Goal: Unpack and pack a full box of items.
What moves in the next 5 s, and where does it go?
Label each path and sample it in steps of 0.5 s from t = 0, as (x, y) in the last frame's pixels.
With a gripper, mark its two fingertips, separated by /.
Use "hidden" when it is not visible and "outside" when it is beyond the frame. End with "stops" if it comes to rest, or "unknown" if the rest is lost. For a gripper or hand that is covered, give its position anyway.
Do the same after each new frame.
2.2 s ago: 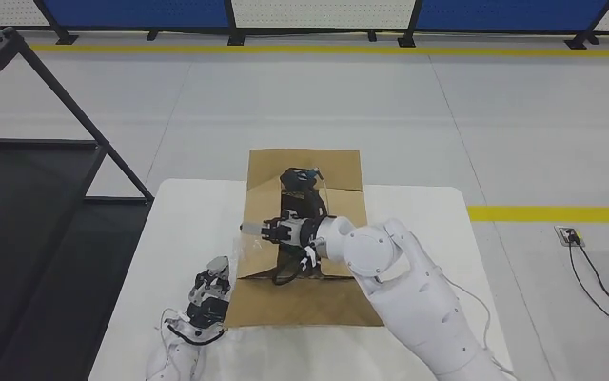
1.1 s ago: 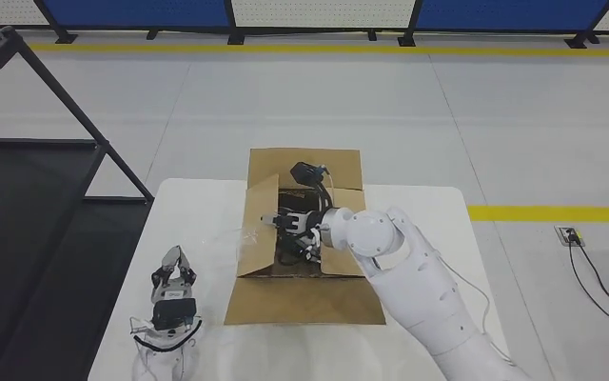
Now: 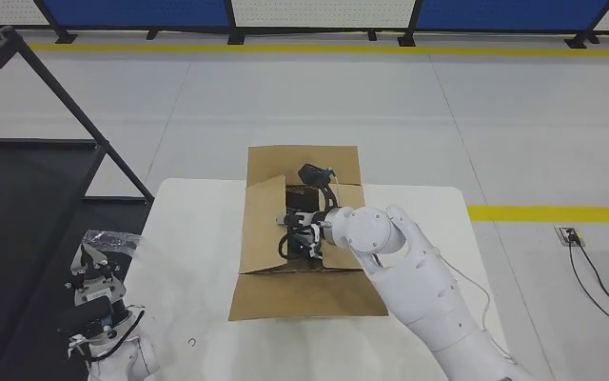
clear tape strip: (113, 243) (109, 245) (108, 245) (108, 243) (109, 241) (113, 239) (128, 230) (122, 231) (111, 234) (102, 237) (102, 237)
robot's left gripper: (80, 243)/(81, 243) (73, 244)/(74, 244) (70, 245)/(71, 245) (78, 239)/(78, 239) (74, 240)/(74, 240) (76, 239)/(77, 239) (102, 227)/(103, 226) (95, 219)/(96, 219) (75, 227)/(76, 227) (58, 237)/(59, 237) (60, 236)/(61, 236)
robot's right gripper: (277, 220)/(278, 220) (274, 207)/(293, 210) (276, 225)/(276, 225) (282, 231)/(283, 231) (316, 214)/(317, 214) (318, 218)/(319, 218) (386, 264)/(386, 264) (376, 312)/(376, 312) (343, 249)/(343, 248) (326, 208)/(327, 208) (331, 223)/(332, 223)

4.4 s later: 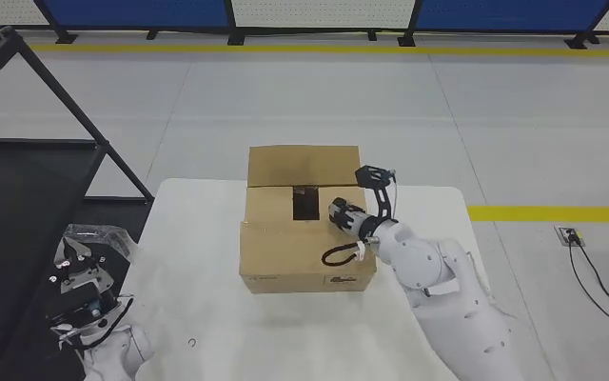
brown cardboard box: (306, 225) (306, 227) (306, 229) (305, 231) (305, 231) (305, 231) (305, 233) (304, 239) (303, 244) stops
clear tape strip: (102, 237) (102, 237) (102, 237) (102, 237) (104, 236) (107, 235) (110, 234) (114, 233) stops
robot's left gripper: (61, 236)/(62, 236) (59, 236)/(60, 236) (59, 236)/(60, 236) (62, 236)/(63, 236) (70, 232)/(71, 232) (73, 233)/(74, 233) (68, 233)/(69, 233) (75, 232)/(76, 231) (89, 229)/(90, 229) (83, 231)/(84, 231) (79, 226)/(80, 226)
robot's right gripper: (327, 206)/(328, 206) (332, 220)/(332, 220) (328, 235)/(329, 235) (346, 190)/(358, 192) (347, 183)/(386, 197) (357, 158)/(385, 181) (350, 154)/(366, 177) (349, 164)/(359, 173) (345, 209)/(358, 221) (354, 185)/(357, 217) (345, 208)/(351, 236)

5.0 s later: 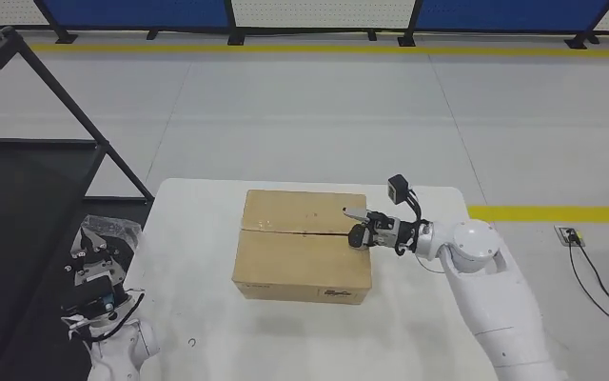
clear tape strip: (115, 229) (134, 216) (152, 203) (191, 181) (212, 156) (217, 149) (220, 148) (240, 148) (265, 149) (282, 148) (271, 146)
robot's left gripper: (79, 226)/(80, 226) (84, 227)/(85, 227) (113, 197)/(114, 197) (148, 148)/(149, 148) (169, 101)/(170, 102) (165, 106)/(166, 106) (171, 97)/(171, 98) (216, 108)/(217, 108) (243, 113)/(244, 113) (238, 112)/(239, 112) (231, 110)/(232, 110)
robot's right gripper: (345, 208)/(351, 236) (338, 213)/(349, 237) (330, 216)/(341, 229) (321, 199)/(345, 208) (322, 196)/(346, 199) (310, 215)/(335, 199) (299, 231)/(330, 195) (271, 247)/(305, 198) (268, 225)/(313, 180) (281, 204)/(303, 184) (289, 214)/(321, 181)

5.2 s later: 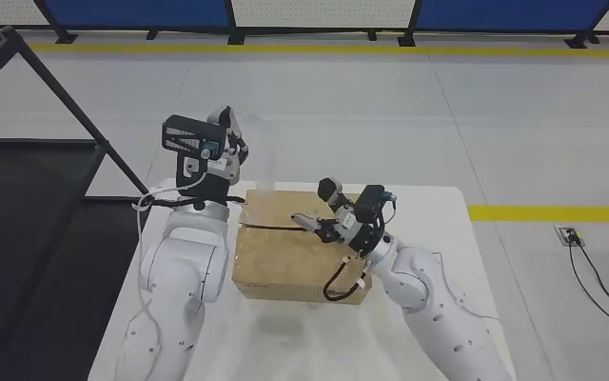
clear tape strip: (263, 146) (284, 145) (296, 150) (296, 152) (299, 152) (302, 145) (307, 154) (304, 175) (298, 184) (289, 190) (279, 200)
robot's left gripper: (230, 108)/(230, 108) (248, 108)/(249, 108) (258, 112)/(259, 112) (259, 112)/(260, 112) (257, 114)/(258, 114) (237, 114)/(250, 118) (162, 126)/(245, 136) (123, 177)/(188, 160) (140, 207)/(186, 179) (139, 211)/(187, 187) (145, 215)/(194, 194)
robot's right gripper: (291, 223)/(323, 183) (293, 232)/(313, 186) (293, 238)/(304, 190) (290, 224)/(292, 210) (301, 216)/(302, 215) (313, 193)/(313, 193) (325, 175)/(326, 174) (348, 159)/(348, 158) (330, 164)/(330, 163) (324, 173)/(325, 173) (305, 183)/(305, 183)

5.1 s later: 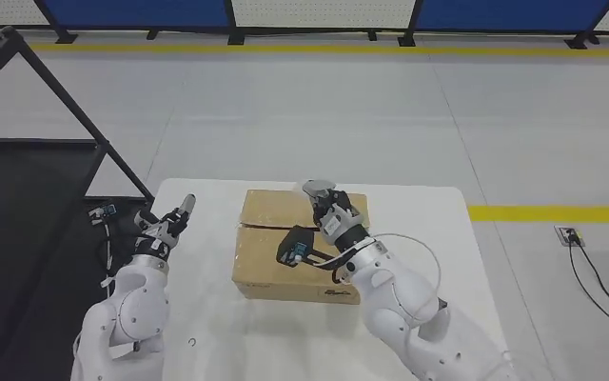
clear tape strip: (278, 201) (273, 206) (270, 210) (273, 213) (274, 214) (277, 215) (277, 216) (277, 217) (278, 218) (283, 220) (294, 221)
robot's left gripper: (147, 216)/(195, 196) (153, 219)/(203, 202) (166, 218)/(219, 208) (172, 215)/(226, 207) (176, 217)/(231, 213) (191, 218)/(245, 219) (201, 219)/(254, 222) stops
robot's right gripper: (307, 183)/(307, 183) (302, 189)/(302, 189) (299, 192)/(300, 192) (298, 202)/(298, 202) (301, 199)/(302, 198) (306, 199)/(306, 198) (304, 200)/(304, 199) (306, 202)/(306, 202) (306, 218)/(311, 191) (316, 223)/(323, 188) (327, 225)/(336, 185)

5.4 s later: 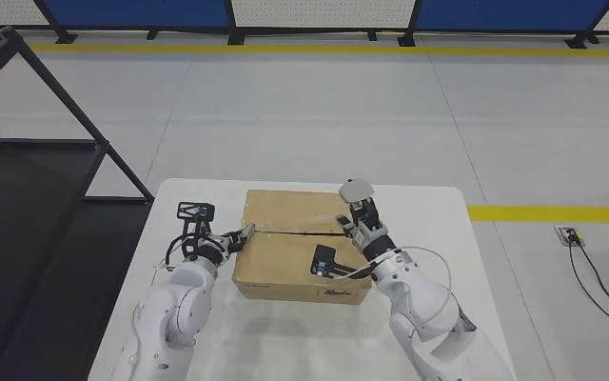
clear tape strip: (303, 223) (305, 222) (304, 199) (284, 189) (274, 199) (262, 205) (266, 189) (272, 190) (259, 198) (243, 206) (230, 225)
robot's left gripper: (203, 222)/(256, 225) (200, 221)/(253, 222) (173, 216)/(226, 206) (163, 221)/(214, 207) (168, 220)/(217, 209) (169, 222)/(219, 213) (162, 224)/(210, 212) (159, 224)/(208, 210) (154, 225)/(201, 209) stops
robot's right gripper: (338, 221)/(349, 182) (342, 221)/(358, 182) (328, 204)/(350, 169) (292, 192)/(301, 147) (274, 207)/(283, 151) (271, 209)/(275, 152) (269, 195)/(304, 133) (276, 198)/(321, 135) (259, 204)/(325, 152) (248, 208)/(319, 165) (239, 214)/(306, 211)

